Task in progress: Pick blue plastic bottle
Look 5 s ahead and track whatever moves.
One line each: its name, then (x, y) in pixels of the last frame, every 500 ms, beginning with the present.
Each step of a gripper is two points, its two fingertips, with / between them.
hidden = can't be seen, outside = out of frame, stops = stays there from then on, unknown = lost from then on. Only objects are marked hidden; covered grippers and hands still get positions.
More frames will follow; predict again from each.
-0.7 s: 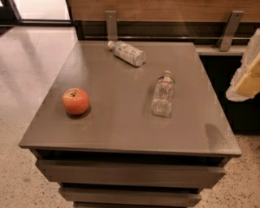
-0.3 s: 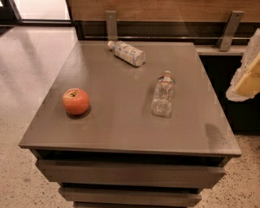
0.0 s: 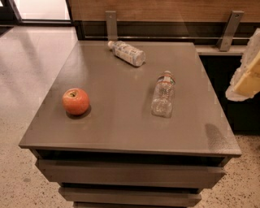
robot gripper: (230, 97)/(235, 78) (205, 75)/(212, 56) (193, 64)/(199, 46) (182, 57)/(188, 41) (162, 48)/(170, 33) (148, 48)/(157, 34) (137, 54)/(147, 38) (133, 55)/(143, 39) (129, 56)/(139, 40) (126, 59)/(136, 43) (123, 63)/(133, 46)

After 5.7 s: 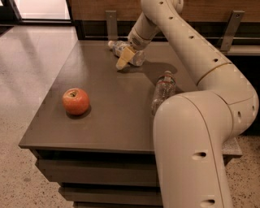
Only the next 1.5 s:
robot gripper: (119, 68)/(129, 50) (120, 66)/(128, 50) (121, 63)/(128, 50) (122, 61)/(127, 50)

